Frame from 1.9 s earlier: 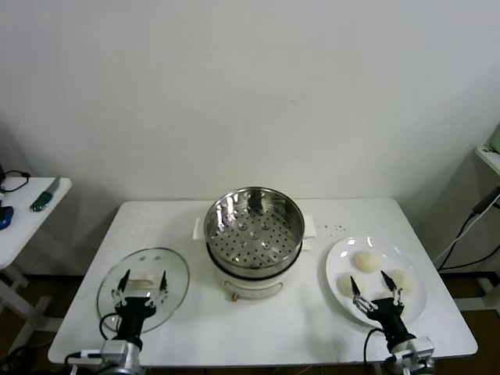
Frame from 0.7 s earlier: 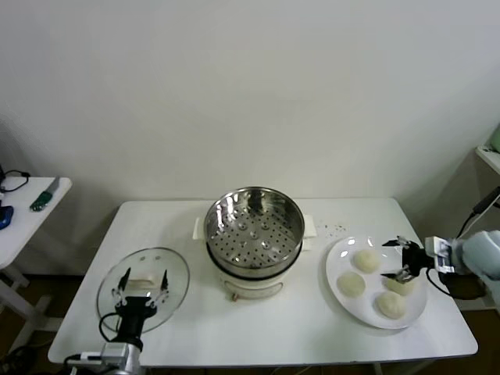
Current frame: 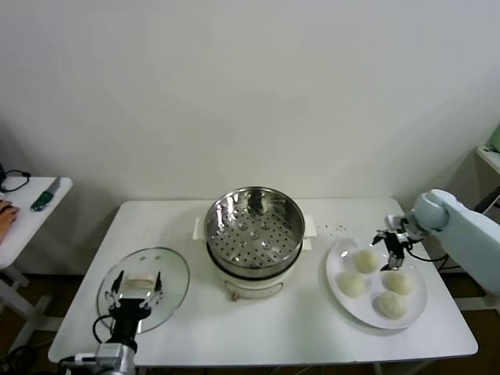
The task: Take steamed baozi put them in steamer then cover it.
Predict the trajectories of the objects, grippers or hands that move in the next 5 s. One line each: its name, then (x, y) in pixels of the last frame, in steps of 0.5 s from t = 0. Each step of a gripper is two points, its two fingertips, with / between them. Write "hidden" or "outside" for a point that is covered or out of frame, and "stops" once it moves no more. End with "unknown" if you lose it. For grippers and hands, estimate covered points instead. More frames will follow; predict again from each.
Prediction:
white baozi: (366, 261) (366, 261) (362, 258) (353, 231) (313, 189) (269, 190) (254, 207) (250, 215) stops
robot's left gripper: (123, 270)/(158, 271) (121, 270)/(157, 271) (120, 271)/(156, 272) (123, 273)/(159, 275) (124, 278)/(160, 279) (124, 280)/(160, 281) (128, 275)/(164, 277) (126, 276)/(162, 278) stops
robot's right gripper: (369, 245)/(378, 270) (362, 247)/(372, 271) (362, 246)/(371, 266) (345, 207)/(359, 227) (294, 175)/(316, 188) (249, 189)/(274, 192) (242, 209)/(266, 209) (239, 213)/(266, 213) (247, 195)/(275, 199) (303, 185)/(322, 209) (350, 233)/(360, 261)

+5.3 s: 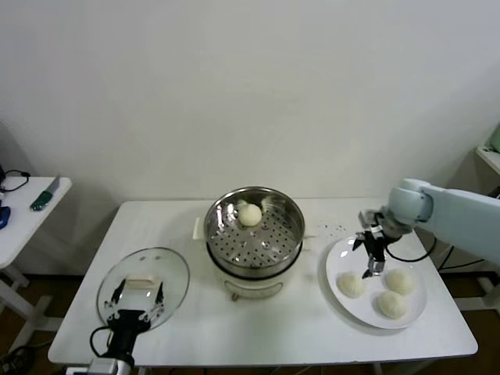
white baozi: (352, 284) (352, 284) (348, 272) (341, 241) (333, 209) (302, 191) (251, 204) (233, 225) (233, 230) (232, 235) (231, 238)
robot's left gripper: (125, 279)/(161, 281) (119, 276)/(155, 278) (116, 272)/(153, 274) (117, 271)/(154, 273) (125, 274)/(162, 276) stops
robot's right gripper: (355, 256)/(364, 284) (352, 269)/(361, 296) (349, 272)/(357, 296) (351, 264)/(357, 285) (347, 204)/(350, 225) (292, 175)/(295, 196) (244, 201)/(247, 222) (232, 222)/(236, 243) (234, 221)/(239, 247) (263, 205)/(270, 231) (335, 220)/(346, 248)

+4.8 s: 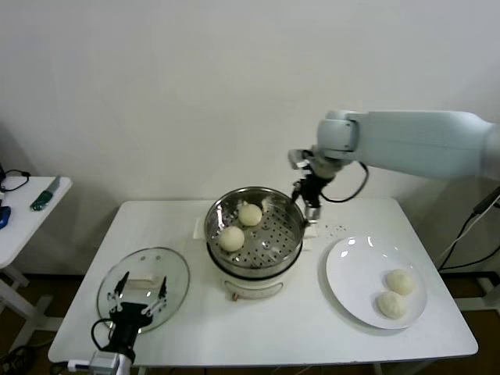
white baozi: (391, 305) (391, 305) (391, 305) (391, 305) (391, 303) (388, 300) (372, 268) (335, 219) (286, 213) (262, 245) (260, 248)
robot's left gripper: (128, 272)/(164, 276) (128, 275)/(165, 279) (126, 279)/(163, 282) (126, 282)/(162, 285) (126, 281)/(162, 285) (126, 283)/(163, 286) (128, 283)/(164, 286) (125, 283)/(162, 287) (119, 282)/(156, 285) stops
robot's right gripper: (307, 207)/(316, 234) (367, 246)/(379, 275) (384, 272)/(397, 301) (386, 284)/(399, 314) (388, 290)/(400, 317) (387, 289)/(398, 313) (366, 256)/(382, 278) (323, 201)/(347, 214) (268, 213)/(295, 218) (249, 247)/(275, 246) (247, 253)/(276, 250)

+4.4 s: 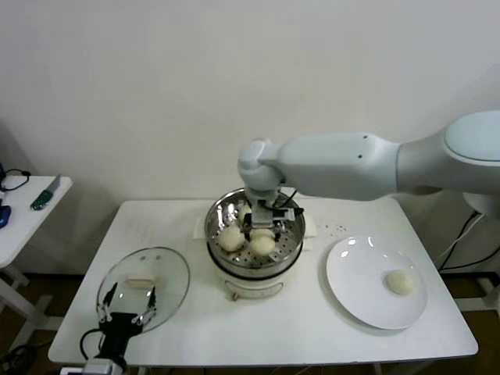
white baozi: (262, 244) (261, 248) (259, 252) stops
white baozi: (400, 282) (400, 282) (400, 282) (400, 282) (400, 282) (400, 282) (400, 282) (401, 281) (395, 266) (362, 220) (310, 191)
robot's left gripper: (117, 282)/(153, 285) (118, 282)/(154, 285) (117, 283)/(153, 287) (121, 283)/(158, 288) (124, 281)/(160, 286) (123, 284)/(160, 288) (123, 287)/(160, 291) (123, 287)/(160, 291) (123, 289)/(160, 292) (125, 291)/(163, 294) (132, 289)/(169, 294)
robot's right gripper: (250, 242)/(277, 243) (248, 253)/(275, 250) (248, 245)/(279, 242) (280, 214)/(308, 229) (360, 227)/(375, 255) (396, 263)/(407, 291) (400, 268)/(409, 295) (397, 269)/(405, 294) (396, 262)/(403, 284) (364, 204)/(369, 225) (303, 178)/(306, 199)

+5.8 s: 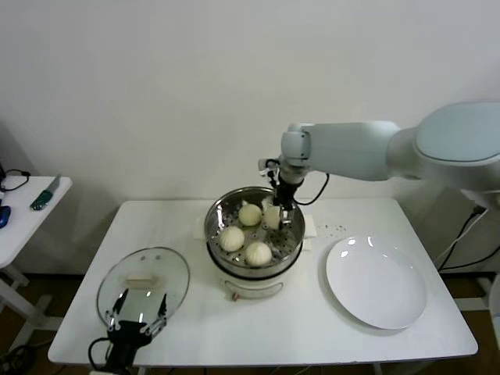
white baozi: (276, 217) (276, 227) stops
robot's left gripper: (128, 289)/(165, 293) (129, 287)/(166, 292) (129, 286)/(166, 290) (124, 280)/(162, 285) (120, 270)/(158, 277) (112, 260)/(150, 270) (114, 256)/(138, 276) (129, 261)/(141, 282) (135, 264)/(142, 284) (136, 255)/(143, 274) (138, 252)/(145, 268)
robot's right gripper: (277, 209)/(282, 230) (276, 216)/(282, 239) (275, 205)/(281, 229) (274, 174)/(275, 202) (298, 171)/(282, 196) (327, 184)/(302, 201) (365, 220)/(336, 229) (377, 251)/(348, 258) (376, 259)/(347, 266) (371, 262)/(343, 270) (365, 266)/(337, 275)

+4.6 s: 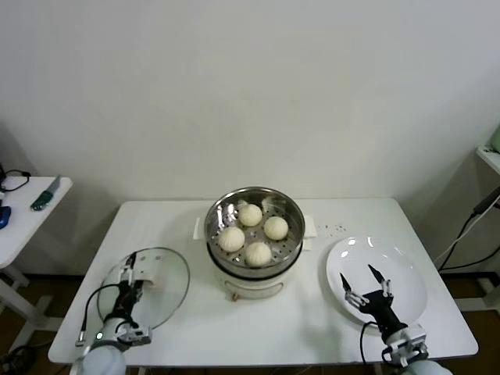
glass lid with white handle: (143, 291) (143, 291) (138, 289) (114, 274) (116, 254) (157, 227) (204, 221) (232, 222) (252, 224) (254, 227) (254, 227)
robot's left gripper: (137, 253)/(144, 272) (140, 254)/(145, 267) (140, 260)/(141, 262) (119, 250)/(120, 252) (95, 221)/(97, 223) (148, 192)/(149, 194) (203, 186)/(204, 188) (239, 187)/(240, 190) (251, 192)/(252, 194) (254, 194)/(255, 196) (255, 196)/(255, 198)
robot's right gripper: (370, 263)/(341, 271) (364, 267)/(335, 275) (363, 266)/(334, 275) (368, 259)/(340, 268) (369, 248)/(342, 257) (371, 245)/(344, 254) (382, 248)/(354, 256) (390, 252)/(362, 259) stops

